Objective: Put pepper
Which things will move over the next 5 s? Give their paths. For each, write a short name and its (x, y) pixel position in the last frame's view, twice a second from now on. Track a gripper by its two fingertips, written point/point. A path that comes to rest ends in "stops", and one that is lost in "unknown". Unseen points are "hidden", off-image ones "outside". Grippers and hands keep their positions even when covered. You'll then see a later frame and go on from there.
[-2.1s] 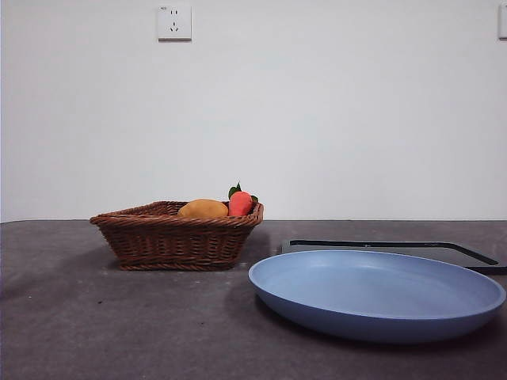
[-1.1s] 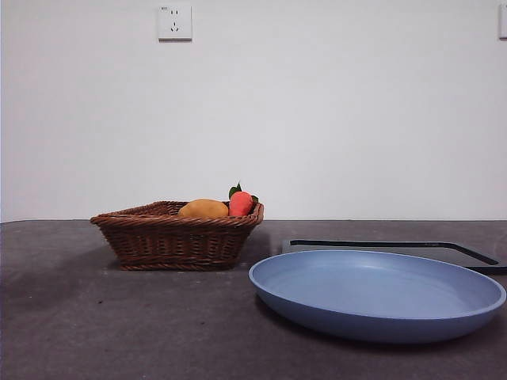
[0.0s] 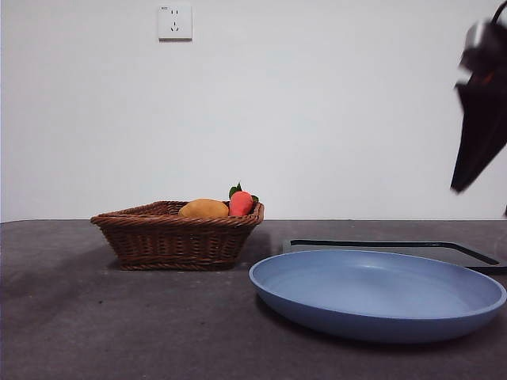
blue plate: (377, 294) (375, 294) (373, 279) (393, 160) (415, 55) (427, 20) (428, 18) (428, 20) (428, 35) (415, 87) (386, 162)
green pepper: hidden hidden hidden hidden hidden hidden hidden hidden hidden (189, 167) (237, 105)
left gripper: outside outside outside (25, 60)/(66, 21) (140, 135)/(182, 119) (170, 211)/(212, 210) (170, 229)/(213, 229) (168, 242)/(213, 241) (173, 234)/(196, 234) (179, 168)/(205, 172) (222, 106)/(256, 114)
right gripper: (455, 191)/(505, 216) (441, 262)/(479, 276) (451, 273)/(463, 279) (469, 163)/(480, 171) outside outside outside outside outside outside (467, 153)/(477, 160)

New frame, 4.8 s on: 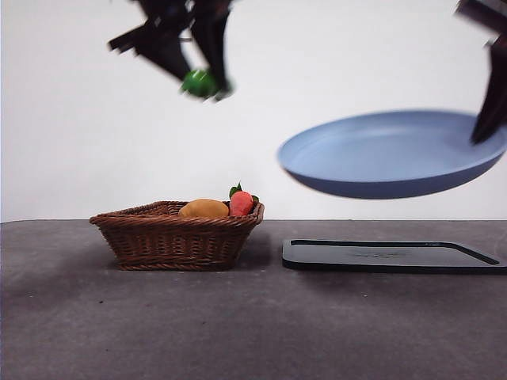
blue plate: (392, 154) (377, 176) (367, 190) (366, 186) (378, 204) (379, 232) (378, 242) stops
green pepper: (205, 84) (293, 142) (353, 179) (362, 179) (375, 201) (376, 230) (375, 238) stops
left gripper: (190, 83)/(223, 91) (277, 145)/(312, 153) (332, 179)/(370, 182) (320, 96)/(360, 81) outside outside outside outside outside outside outside
right gripper: (474, 142)/(483, 150) (456, 170)/(466, 177) (446, 187)/(456, 193) (445, 183)/(456, 190) (448, 202)/(456, 210) (443, 233)/(451, 240) (440, 240)/(458, 249) (467, 122)/(491, 133) outside outside outside

